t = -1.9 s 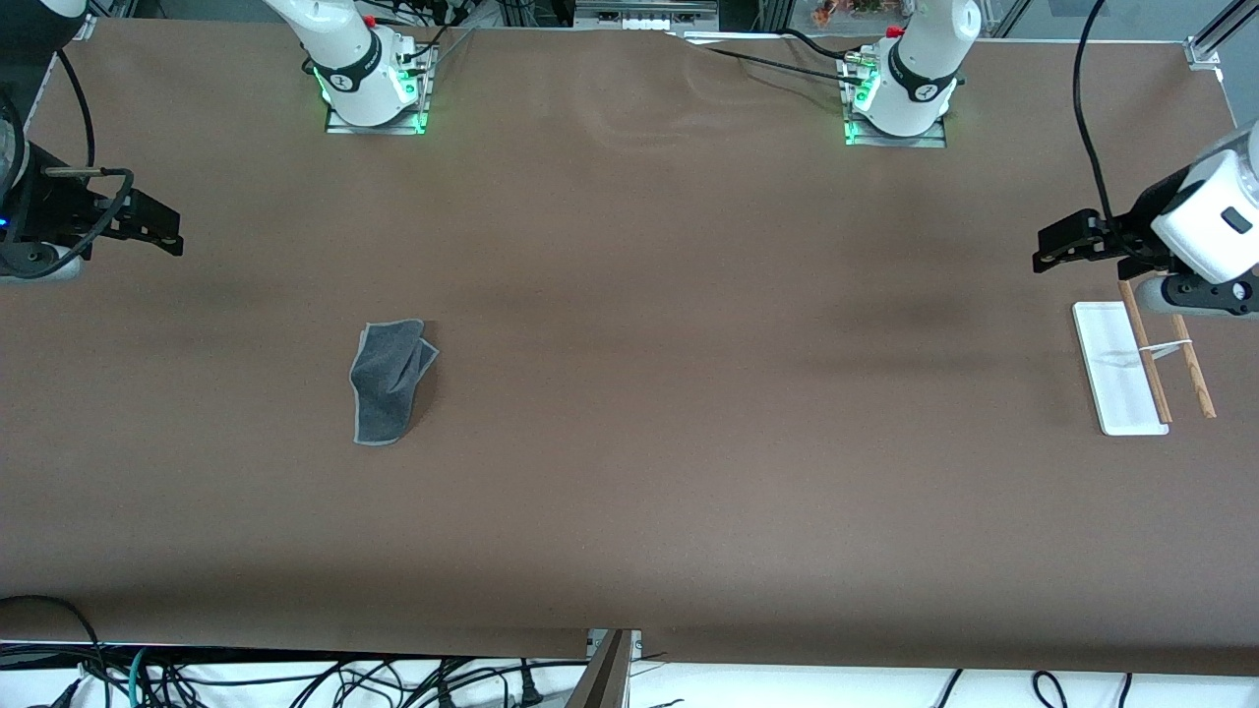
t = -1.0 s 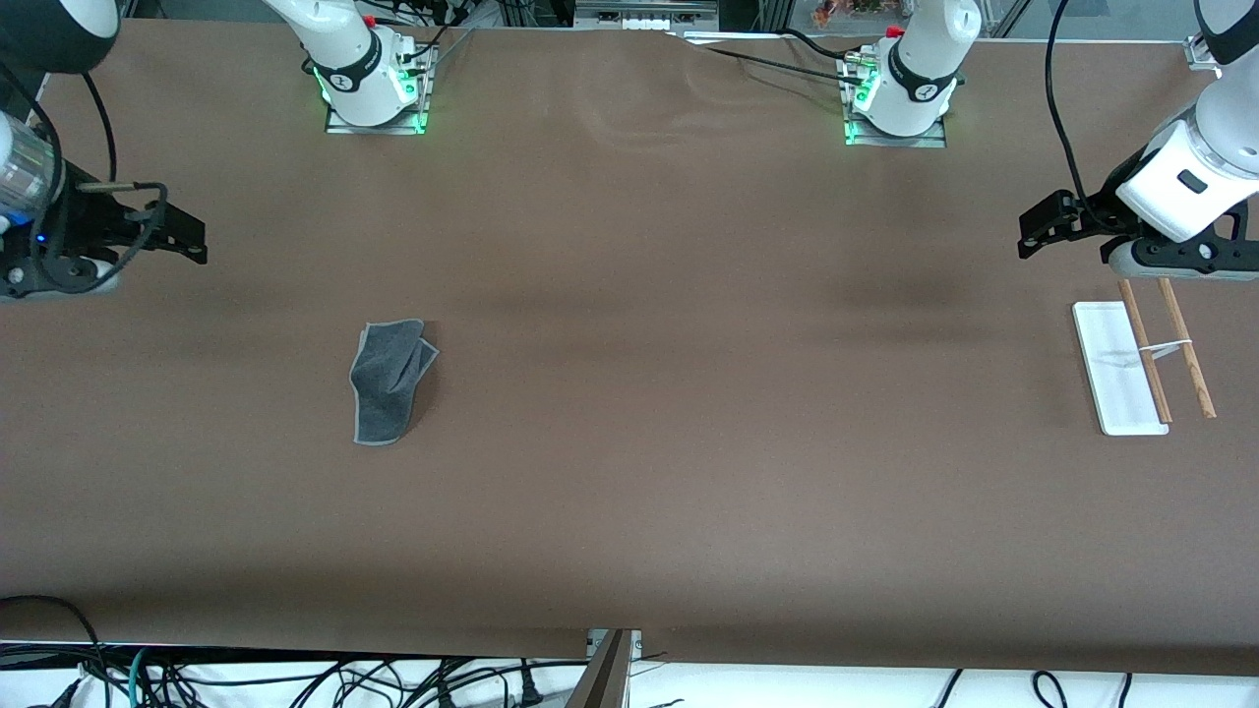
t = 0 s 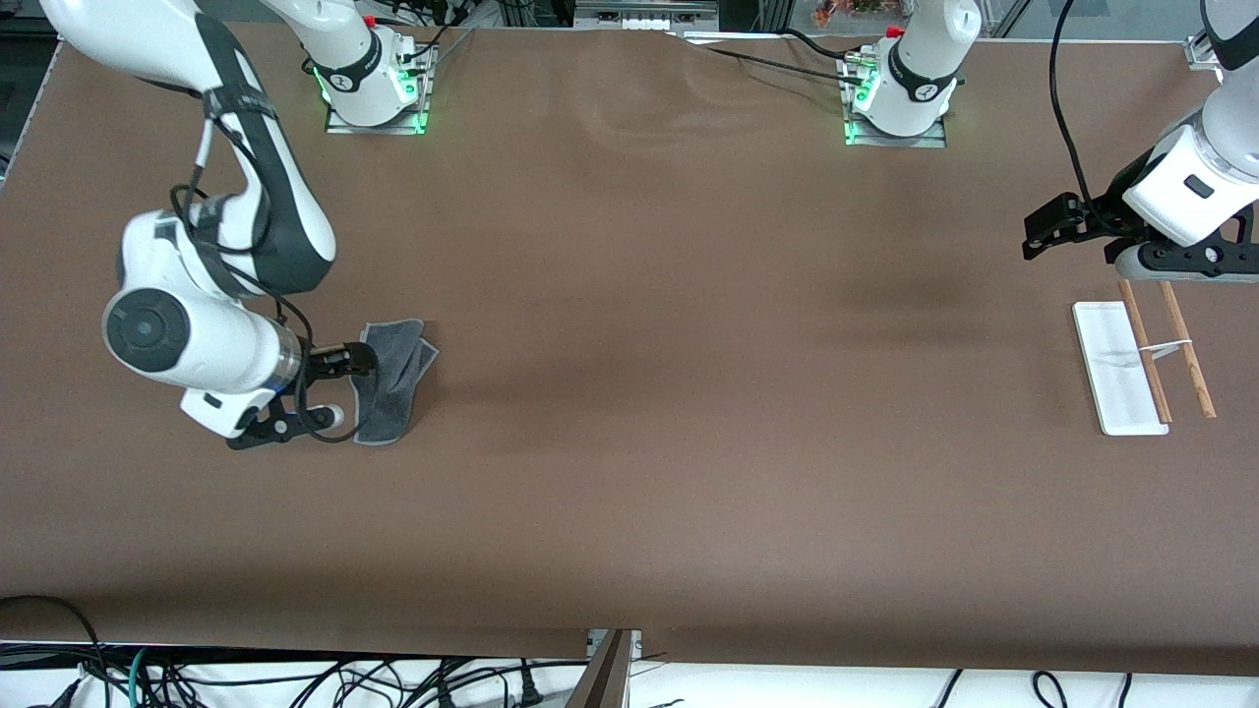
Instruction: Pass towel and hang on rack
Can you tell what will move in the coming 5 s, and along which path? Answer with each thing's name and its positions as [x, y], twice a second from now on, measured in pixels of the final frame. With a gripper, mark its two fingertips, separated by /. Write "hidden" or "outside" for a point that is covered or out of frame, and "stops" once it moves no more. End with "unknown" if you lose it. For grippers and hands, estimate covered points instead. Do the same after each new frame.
grey towel: [391, 380] [391, 380] [391, 380] [391, 380] [403, 374] [444, 361] [556, 349] [657, 332] [708, 318] [711, 325] [715, 333]
robot's left gripper: [1026, 256]/[1100, 260] [1024, 252]/[1098, 255] [1024, 252]/[1098, 255] [1024, 252]/[1098, 255] [1024, 252]/[1098, 255] [1023, 252]/[1098, 255] [988, 245]/[1057, 255] [889, 241]/[932, 270] [826, 270]/[840, 299] [800, 281]/[791, 312] [779, 282]/[765, 309]
robot's right gripper: [298, 382]/[359, 368] [331, 397]/[387, 383] [359, 404]/[410, 391] [385, 394]/[398, 390] [384, 397]/[386, 397] [397, 372]/[399, 371] [529, 351]/[531, 351] [637, 335]/[640, 334] [711, 309]/[714, 308] [715, 309]/[718, 308] [710, 323]/[713, 322]

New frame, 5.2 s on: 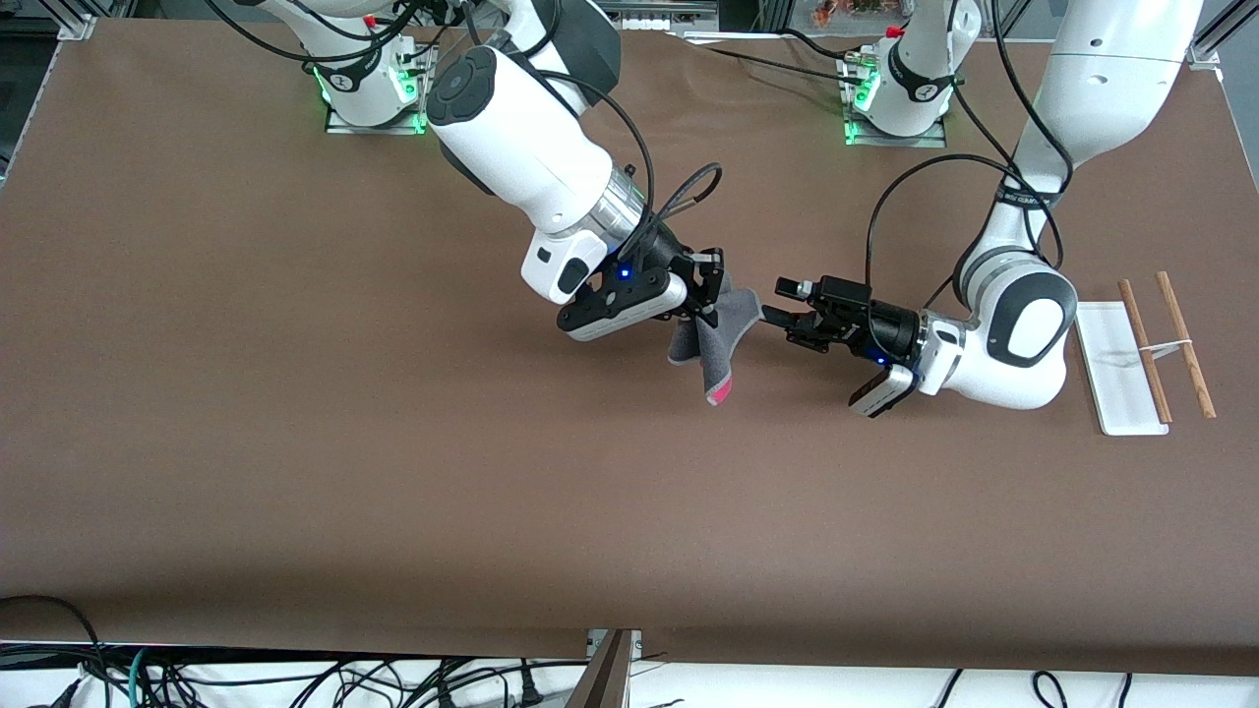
grey towel: [716, 336] [717, 336] [717, 342] [728, 350] [791, 341] [903, 339] [1014, 337] [1077, 345] [1141, 353] [1157, 353] [1161, 352]
robot's left gripper: [775, 288]/[759, 312] [755, 294]/[746, 307] [749, 300]/[748, 300] [750, 301]/[750, 302] [789, 307]/[789, 308] [927, 313]/[927, 314] [1072, 298]/[1072, 299] [1198, 316]/[1199, 317] outside outside [1257, 339]/outside
robot's right gripper: [709, 324]/[712, 323] [709, 324]/[712, 323] [709, 324]/[713, 323] [683, 333]/[726, 319] [574, 360]/[640, 341] [383, 373]/[455, 369] [152, 307]/[231, 313] [100, 274]/[186, 271] stops

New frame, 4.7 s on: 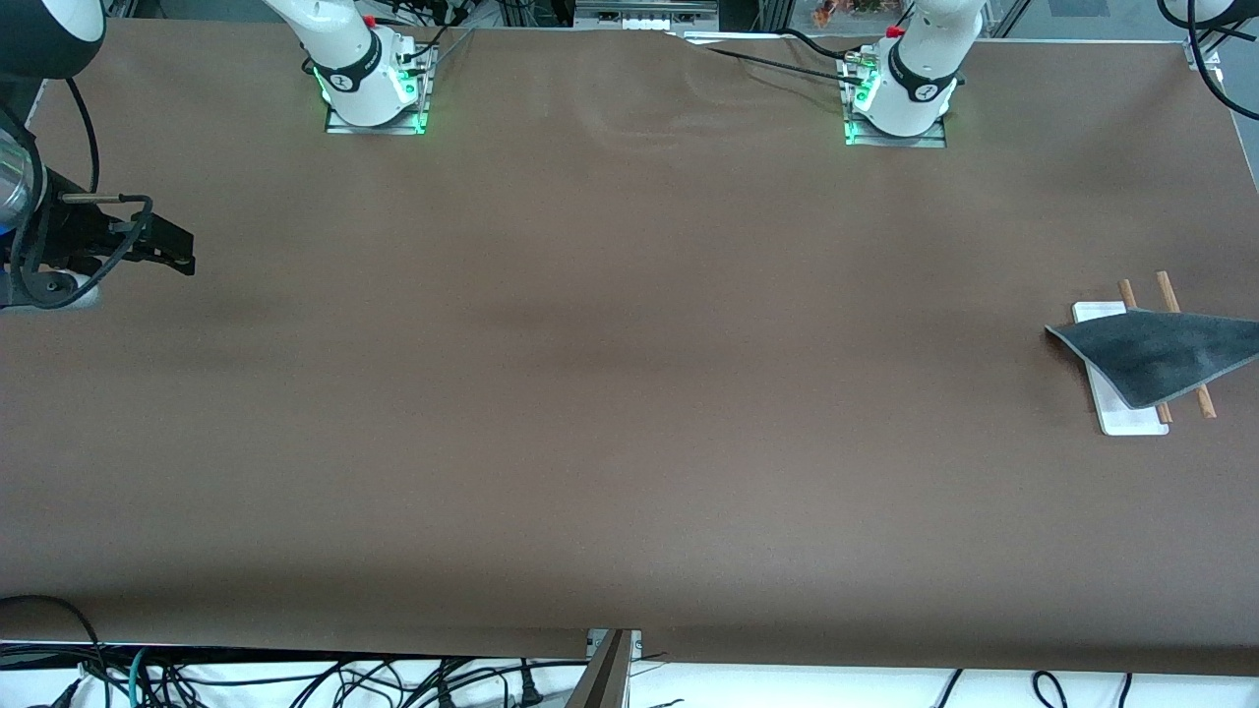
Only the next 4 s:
robot's left gripper: outside [1253, 338]/[1253, 339] [1244, 335]/outside outside [1245, 343]/outside [1149, 328]/[1220, 350] [1071, 288]/[1146, 298] [1024, 257]/[1097, 261] [1027, 269]/[1103, 272]

